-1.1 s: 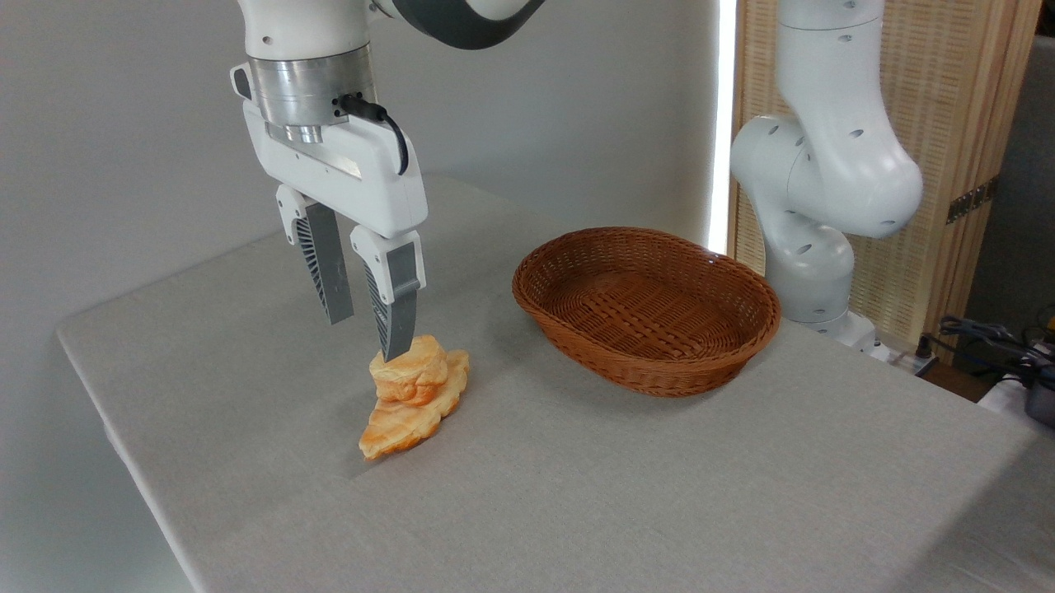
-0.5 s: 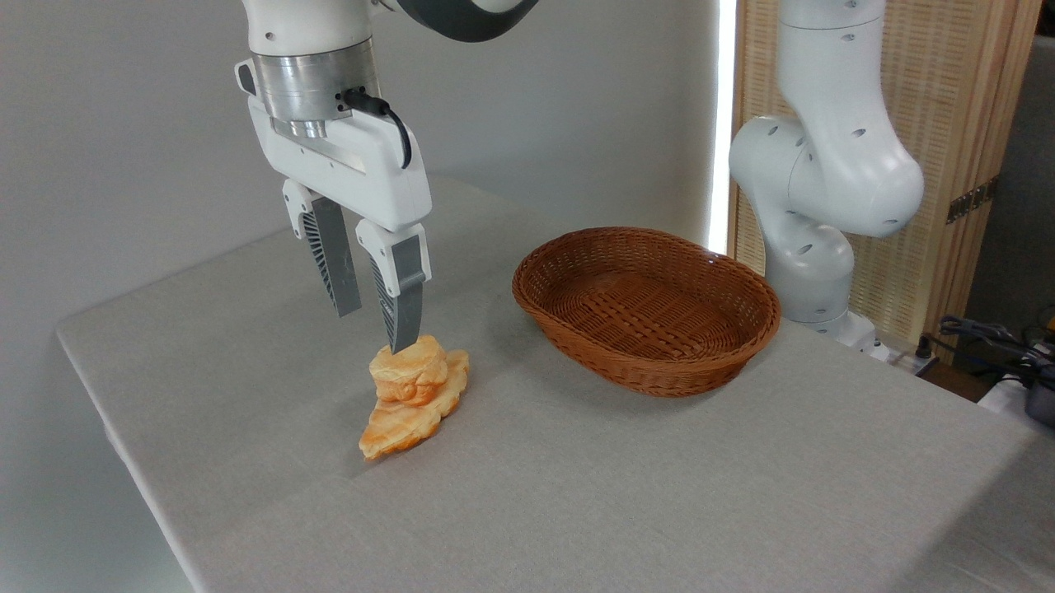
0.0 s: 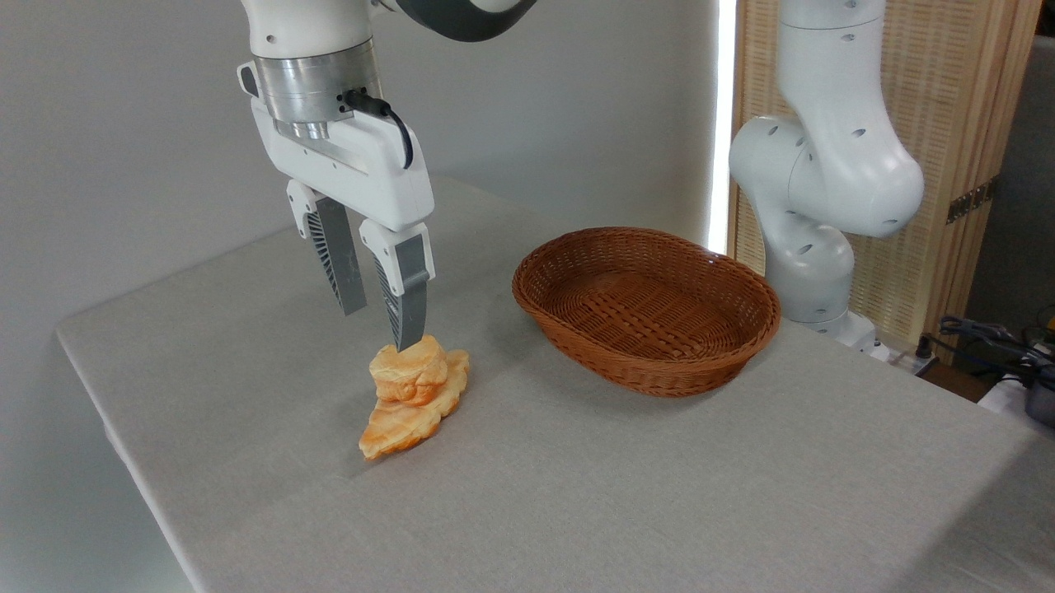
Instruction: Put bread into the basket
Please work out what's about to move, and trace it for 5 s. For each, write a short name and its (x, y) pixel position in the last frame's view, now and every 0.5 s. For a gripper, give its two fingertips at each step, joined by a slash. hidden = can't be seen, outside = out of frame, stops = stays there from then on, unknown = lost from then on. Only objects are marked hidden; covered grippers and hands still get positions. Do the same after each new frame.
small round bread roll: (409, 369) (409, 369) (409, 369) (409, 369) (409, 369) (409, 369) (410, 370) (410, 372) (406, 357) (421, 326) (485, 282)
robot gripper: (354, 310)/(407, 348) (358, 308)/(412, 346) (358, 308)/(412, 344) (368, 323)/(415, 357) (379, 339)/(419, 370) (389, 354)/(422, 382) (393, 358)/(423, 384) (397, 362)/(424, 385) (393, 344)/(418, 369) (407, 311)/(433, 333) (469, 267)/(498, 285)

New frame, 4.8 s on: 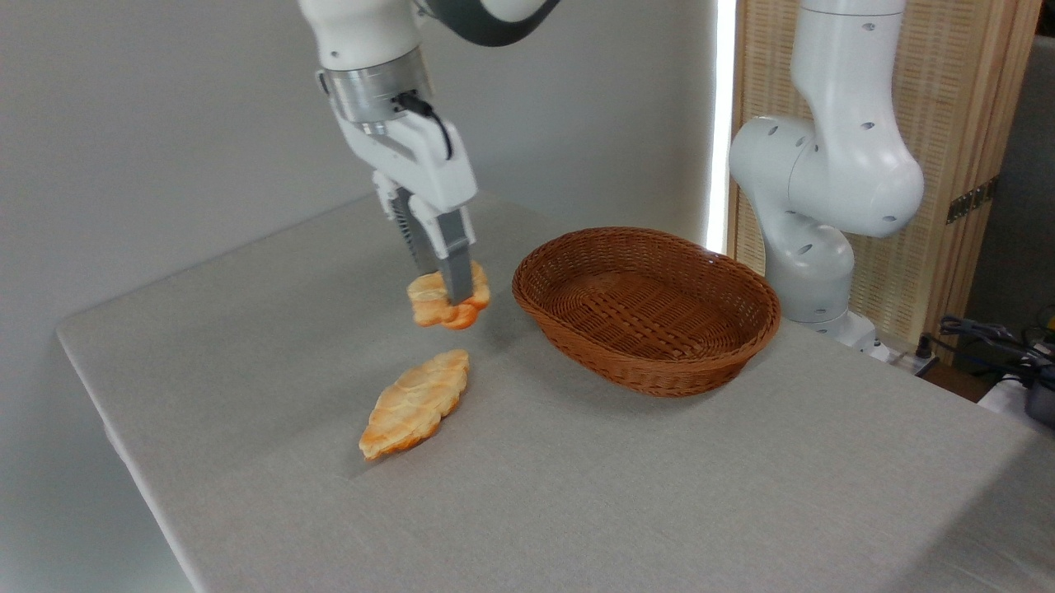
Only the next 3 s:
small round bread roll: (448, 296) (539, 260) (567, 257) (575, 264) (602, 290) stops
robot gripper: (433, 280)/(462, 300) (523, 247)/(554, 264) (549, 245)/(579, 261) (550, 245)/(583, 263) (532, 247)/(573, 270) (458, 265)/(504, 294) (384, 283)/(436, 318)

